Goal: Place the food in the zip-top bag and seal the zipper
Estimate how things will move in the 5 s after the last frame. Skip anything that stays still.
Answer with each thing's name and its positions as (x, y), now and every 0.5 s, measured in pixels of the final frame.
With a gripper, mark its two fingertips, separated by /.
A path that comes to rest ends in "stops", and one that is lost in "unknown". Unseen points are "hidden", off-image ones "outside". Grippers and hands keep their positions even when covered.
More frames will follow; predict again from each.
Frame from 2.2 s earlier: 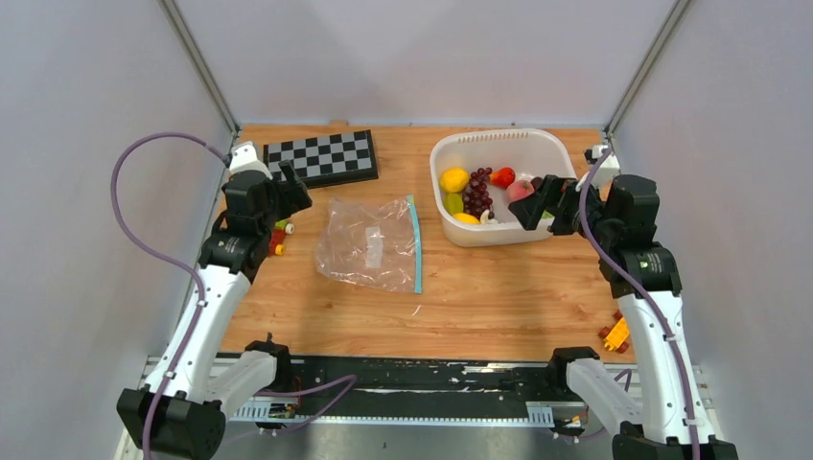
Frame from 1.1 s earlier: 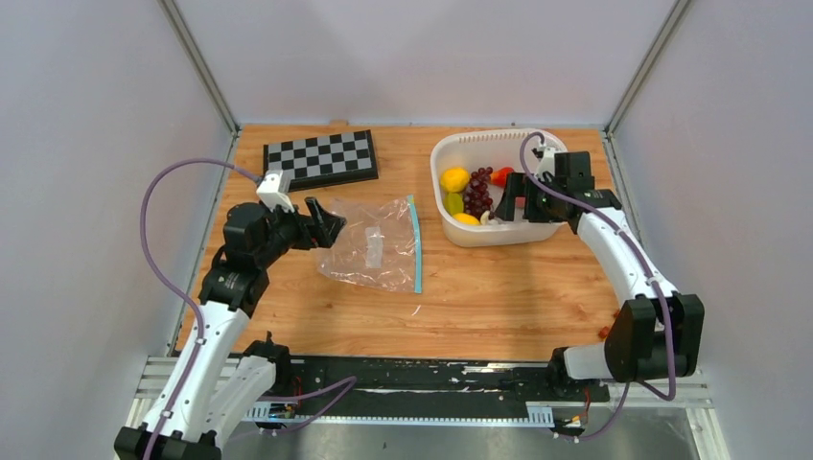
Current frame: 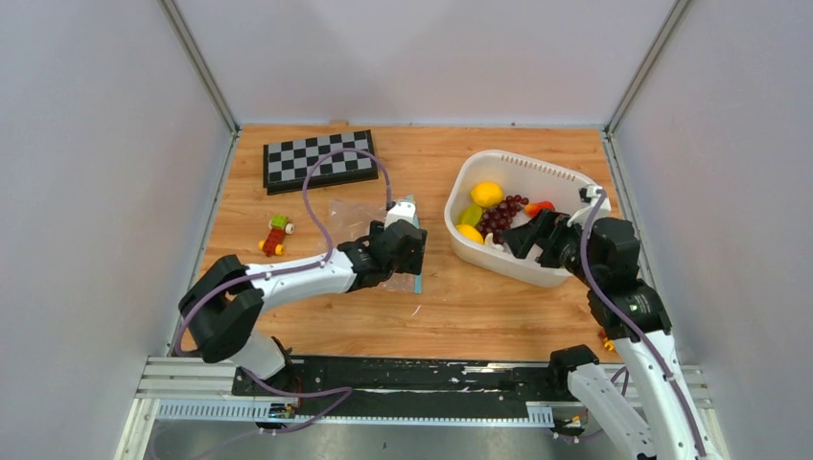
clear zip-top bag: (371, 244) (369, 243) (366, 242) (360, 240) (352, 239) (352, 239) (356, 240) (354, 232) (373, 255) (372, 269) (371, 266)
robot's left gripper: (387, 250)/(416, 256) (395, 233)/(424, 231) (399, 235)/(416, 234) (399, 239)/(399, 239) (380, 233)/(397, 233) (383, 224)/(411, 224) (386, 228)/(389, 228) (389, 219)/(389, 219) (396, 264)/(396, 264) (404, 280)/(404, 280) (402, 276)/(404, 277)
robot's right gripper: (504, 232)/(534, 237) (506, 236)/(532, 242) (504, 238)/(526, 243) (499, 239)/(519, 244) (485, 241)/(501, 242) (484, 246)/(499, 245) (482, 246)/(498, 247) (471, 252)/(485, 251) (424, 256)/(446, 251) (410, 250)/(422, 251) (417, 247)/(419, 247)

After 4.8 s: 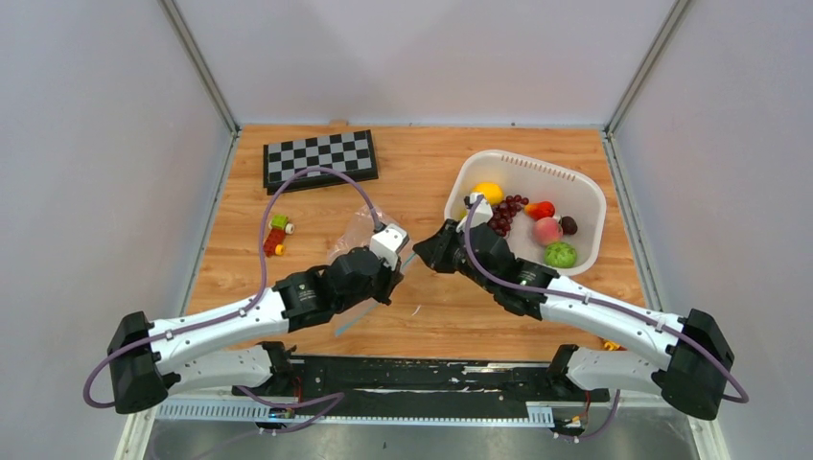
clear zip-top bag: (370, 266) (373, 266) (374, 267) (373, 267) (383, 256) (381, 259) (380, 261) (379, 263) (383, 257) stops
robot's left gripper: (402, 276)/(402, 276) (390, 271)/(413, 291) (379, 283)/(398, 304) (384, 295)/(400, 313) (387, 299)/(391, 304) (389, 296)/(394, 301) (392, 299)/(398, 306) (390, 295)/(402, 307) (390, 299)/(397, 306) stops

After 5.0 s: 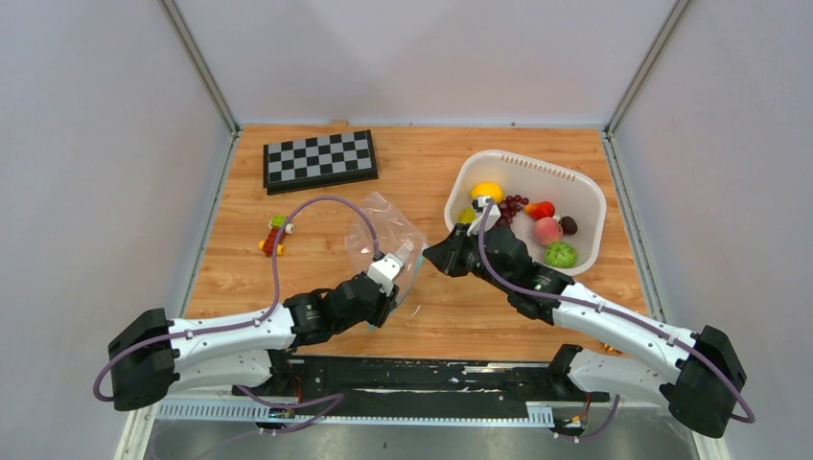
clear zip-top bag: (385, 254) (387, 249) (386, 232) (379, 234) (380, 235) (379, 236) (378, 238) (380, 240) (383, 243) (383, 243) (376, 241)
robot's left gripper: (387, 296)/(395, 302) (389, 292)/(389, 292) (387, 277)/(387, 277) (396, 268)/(396, 268) (395, 269)/(395, 269) (394, 270)/(394, 270) (390, 269)/(390, 269) (396, 273)/(396, 273) (392, 271)/(392, 271) (390, 270)/(390, 270) (371, 261)/(371, 261)
robot's right gripper: (424, 251)/(426, 251) (423, 253)/(425, 253) (413, 258)/(432, 255) (397, 261)/(409, 257) (397, 262)/(405, 260) (400, 261)/(405, 259) (404, 260)/(410, 259) (403, 255)/(406, 254) (413, 258)/(414, 258) (425, 252)/(426, 252) (420, 252)/(421, 252)

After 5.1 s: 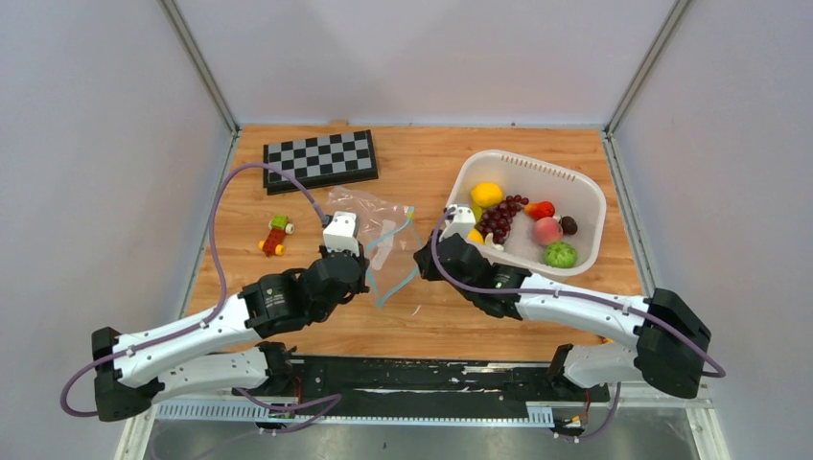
clear zip-top bag: (375, 240) (381, 240) (374, 250) (365, 250) (365, 259) (363, 258) (364, 257) (362, 258) (361, 261) (361, 263) (367, 266)
pink peach: (547, 230) (547, 230) (547, 230) (547, 230) (547, 230) (547, 230) (547, 230) (547, 230) (541, 227) (515, 223) (453, 238)
robot's left gripper: (367, 260)/(367, 260) (370, 264)/(383, 267) (375, 262)/(381, 263) (363, 243)/(363, 243) (360, 275)/(360, 275) (366, 267)/(366, 267) (370, 267)/(370, 267) (366, 267)/(366, 267) (362, 271)/(362, 271) (362, 272)/(362, 272) (372, 276)/(372, 276)
robot's right gripper: (416, 254)/(417, 254) (390, 254)/(391, 254) (393, 260)/(394, 260) (409, 262)/(410, 262) (405, 269)/(411, 267) (438, 233)/(463, 226) (530, 203)/(563, 215) (533, 215)/(566, 223) (531, 223)/(553, 228) (523, 191)/(545, 196) (451, 234)/(465, 231)

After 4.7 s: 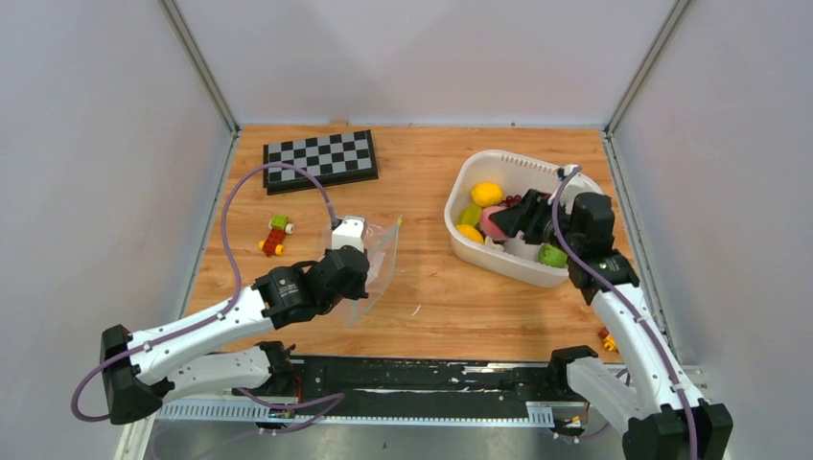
clear zip-top bag: (362, 264) (371, 267) (379, 267) (379, 267) (379, 267) (375, 268) (371, 269) stops
pink peach: (495, 222) (423, 247) (393, 253) (391, 262) (389, 268) hidden hidden (363, 274) stops
robot's left gripper: (365, 275)/(365, 275) (376, 277)/(376, 277) (380, 271)/(380, 271) (375, 265)/(375, 265) (361, 249)/(361, 249) (363, 258)/(363, 258) (373, 267)/(373, 267) stops
robot's right gripper: (491, 215)/(508, 218) (414, 247)/(426, 239) (390, 251)/(405, 243) (384, 259)/(409, 242) (405, 244)/(425, 229) (430, 226)/(464, 218) (495, 193)/(525, 202) (479, 179)/(506, 190) (478, 185)/(503, 195) (478, 186)/(502, 193) (489, 186)/(513, 192)

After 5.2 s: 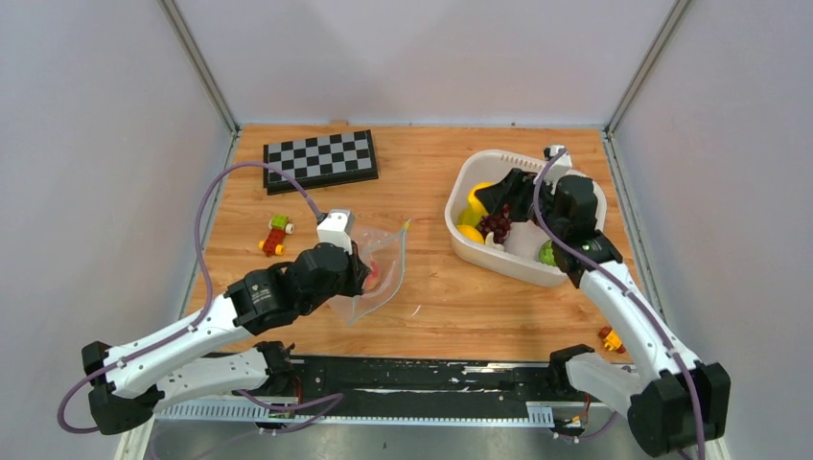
clear zip-top bag: (367, 269) (376, 273) (380, 279) (385, 286) (389, 285) (383, 279) (379, 274) (365, 273) (357, 276) (362, 275) (367, 275)
pink peach: (365, 273) (370, 278) (375, 286) (380, 288) (382, 279) (377, 273) (377, 270) (369, 272) (353, 275) stops
yellow lemon: (483, 198) (425, 248) (406, 263) (401, 274) (381, 301) (372, 297) (373, 294) (364, 294) (348, 298) (353, 298) (358, 297)
robot's left gripper: (368, 269)/(368, 269) (376, 270)/(376, 270) (383, 273)/(383, 273) (383, 274)/(383, 274) (382, 271)/(382, 271) (376, 266)/(376, 266) (371, 263)/(371, 263) (343, 247)/(343, 247) (351, 270)/(351, 270) (364, 264)/(364, 264) (367, 265)/(367, 265)
robot's right gripper: (477, 191)/(500, 193) (415, 256)/(432, 241) (393, 267)/(416, 246) (400, 260)/(427, 237) (407, 264)/(433, 241) (411, 267)/(434, 247) (412, 272)/(415, 270) (370, 250)/(371, 249) (383, 256)/(398, 247) (472, 187)/(507, 184) (531, 205)/(565, 215)

